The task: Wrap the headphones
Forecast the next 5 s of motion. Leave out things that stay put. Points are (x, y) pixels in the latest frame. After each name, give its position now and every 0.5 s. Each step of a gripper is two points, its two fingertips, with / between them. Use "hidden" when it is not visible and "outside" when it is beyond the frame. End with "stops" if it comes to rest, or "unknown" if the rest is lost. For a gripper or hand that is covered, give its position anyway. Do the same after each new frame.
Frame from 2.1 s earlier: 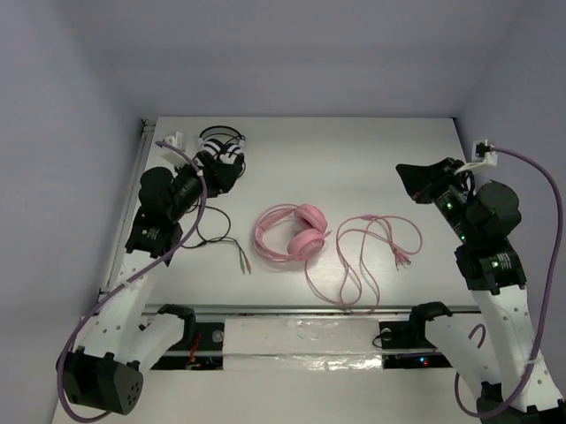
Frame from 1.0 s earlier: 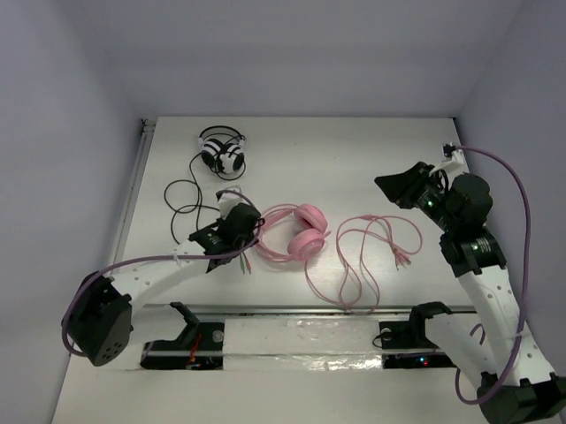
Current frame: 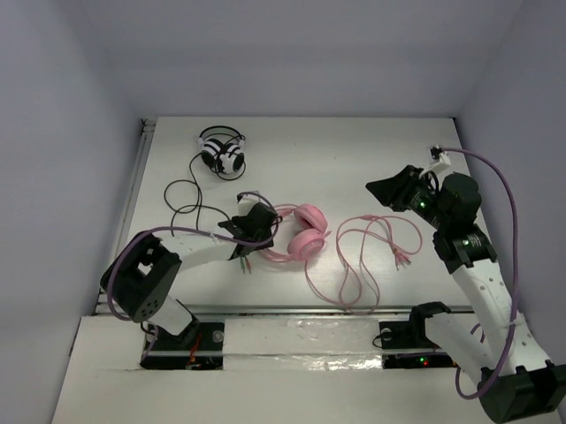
pink headphones with cable: (295, 234) (295, 213) (294, 192) (282, 149) (279, 113) (277, 106) (275, 99) (272, 97) (270, 104) (258, 129) (253, 168)
robot's left gripper: (252, 241)/(265, 239) (260, 238)/(262, 238) (257, 199)/(259, 199) (239, 133)/(241, 133) (236, 93)/(238, 93) (233, 91)/(235, 90) (230, 84)/(231, 83) (229, 82)/(231, 81) (230, 84)/(232, 84) (223, 156)/(224, 155) (210, 175)/(211, 173)
robot's right gripper: (367, 184)/(371, 185) (366, 184)/(370, 185) (340, 199)/(340, 199) (322, 206)/(335, 198) (309, 227)/(318, 221) (312, 227)/(312, 227) (319, 225)/(328, 219) (311, 246)/(319, 241) (309, 241)/(315, 238) (315, 211)/(315, 211) (274, 266)/(274, 266)

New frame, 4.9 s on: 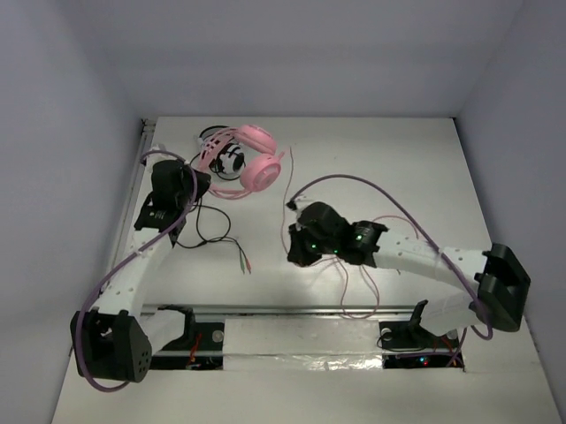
pink headphones with cable: (243, 162) (284, 193) (290, 219) (285, 233) (293, 246) (290, 215) (288, 193) (283, 155) (281, 142) (280, 134) (279, 128)
robot's left gripper: (207, 178)/(208, 176) (246, 197)/(248, 196) (254, 204)/(256, 204) (253, 207)/(255, 208) (270, 213)/(272, 214) (264, 189)/(265, 189) (262, 166)/(264, 166) (250, 131)/(251, 131) (247, 119)/(248, 119) (245, 112)/(246, 112) (244, 106)/(246, 105)
robot's right gripper: (287, 259)/(287, 259) (253, 253)/(253, 253) (288, 229)/(288, 229) (315, 229)/(315, 229) (325, 209)/(325, 209) (328, 202)/(328, 202) (311, 206)/(327, 203) (307, 233)/(320, 231) (309, 232)/(320, 230) (308, 221)/(317, 220) (296, 236)/(298, 235)

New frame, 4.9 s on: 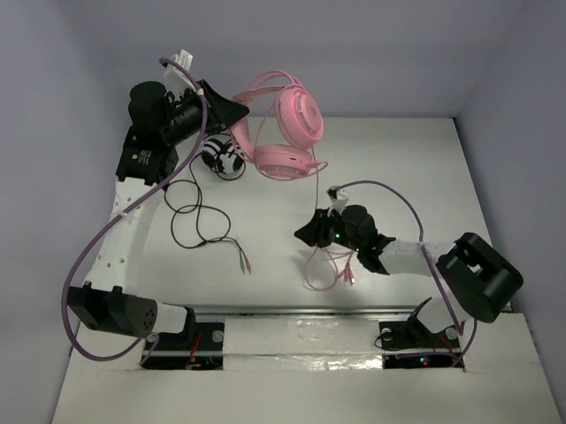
pink headphones with cable: (280, 128) (272, 128) (274, 145) (288, 176) (298, 209) (302, 219) (299, 213) (298, 206) (299, 165) (295, 127) (278, 105)
robot's left gripper: (245, 108)/(247, 107) (241, 136)/(242, 135) (233, 146)/(234, 145) (245, 171)/(247, 171) (261, 185)/(263, 186) (275, 195)/(277, 196) (273, 182)/(275, 183) (278, 171)/(279, 172) (269, 126)/(270, 126) (253, 99)/(255, 99) (230, 97)/(231, 96)
robot's right gripper: (294, 233)/(299, 232) (283, 250)/(283, 250) (263, 264)/(263, 264) (273, 250)/(273, 250) (313, 215)/(313, 215) (337, 196)/(337, 196) (339, 189)/(340, 189) (323, 193)/(328, 192) (302, 205)/(309, 203) (297, 232)/(302, 231) (284, 260)/(284, 260)

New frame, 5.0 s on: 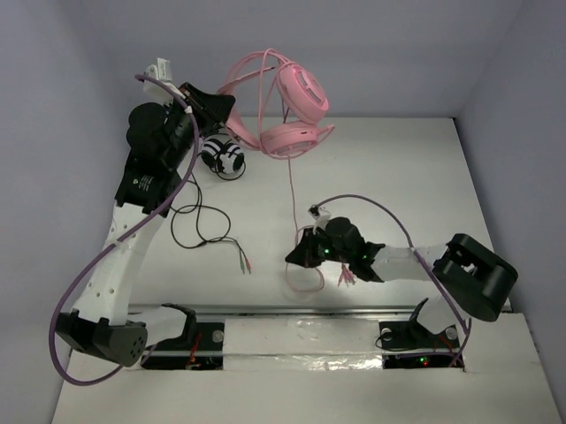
pink headphones with cable: (279, 105) (250, 126) (286, 182) (279, 209) (283, 220) (285, 216) (289, 183) (292, 156) (294, 151) (294, 146) (291, 134)
robot's left gripper: (230, 97)/(231, 96) (204, 134)/(206, 133) (239, 172)/(242, 172) (235, 189)/(237, 189) (248, 193)/(250, 194) (257, 184)/(258, 185) (263, 154)/(264, 154) (259, 124)/(261, 125) (261, 123)/(262, 123) (259, 116)/(260, 116) (258, 109)/(259, 109)
robot's right gripper: (284, 260)/(284, 260) (253, 292)/(253, 292) (281, 246)/(281, 246) (321, 206)/(321, 206) (338, 187)/(338, 187) (326, 188)/(326, 188) (306, 203)/(308, 203) (297, 218)/(302, 216) (297, 213)/(305, 212) (293, 214)/(302, 213) (299, 226)/(308, 226)

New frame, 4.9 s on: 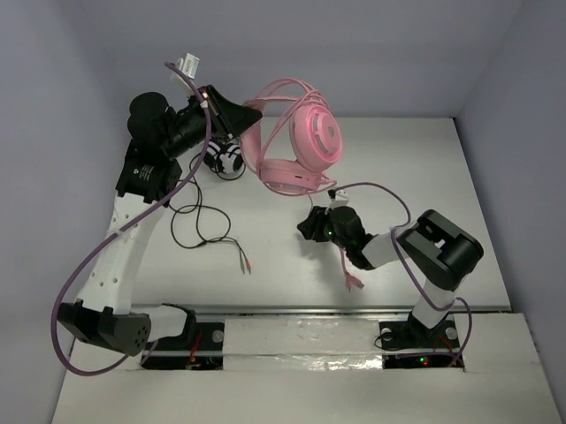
pink headphones with cable: (294, 139) (279, 114) (266, 105) (281, 143) (294, 197) (300, 234) (296, 225) (297, 211) (299, 196) (299, 180) (299, 172)
robot's left gripper: (259, 111)/(260, 111) (245, 103)/(246, 102) (209, 101)/(211, 100) (215, 133)/(217, 132) (259, 180)/(261, 180) (268, 203)/(270, 204) (268, 187)/(269, 187) (274, 170)/(275, 170) (273, 157)/(274, 158) (270, 140)/(271, 141) (267, 136)/(268, 136)
robot's right gripper: (298, 225)/(307, 224) (298, 240)/(298, 240) (284, 281)/(284, 281) (275, 282)/(275, 282) (305, 241)/(305, 241) (347, 208)/(347, 208) (349, 203)/(349, 203) (322, 208)/(322, 208) (313, 198)/(324, 194) (316, 204)/(328, 200) (314, 218)/(324, 214)

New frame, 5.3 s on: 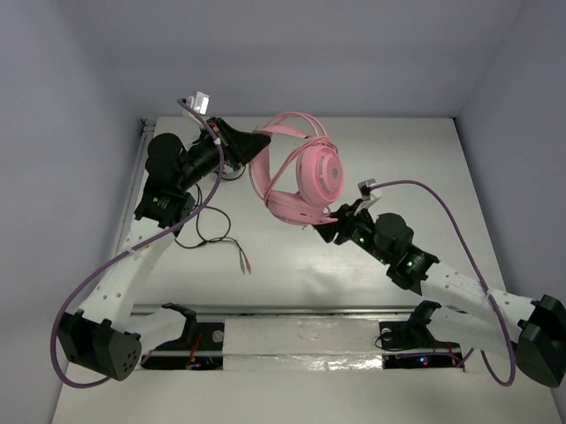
pink headphones with cable: (299, 170) (299, 169) (305, 154) (317, 147) (318, 151) (307, 152) (308, 173) (304, 175) (302, 178) (305, 177) (301, 179)
robot's left gripper: (267, 136)/(268, 136) (267, 135)/(269, 135) (272, 134)/(274, 134) (277, 140)/(278, 139) (278, 142)/(280, 141) (263, 142)/(265, 140) (264, 172)/(266, 171) (260, 180)/(262, 179) (260, 184)/(262, 183) (264, 182)/(266, 181) (265, 182)/(267, 181)
robot's right gripper: (310, 218)/(318, 215) (313, 216)/(314, 216) (303, 221)/(304, 221) (291, 223)/(292, 223) (273, 226)/(274, 226) (265, 230)/(266, 229) (282, 202)/(283, 202) (292, 185)/(293, 185) (292, 176)/(293, 177) (295, 175)/(296, 175) (287, 191)/(287, 192)

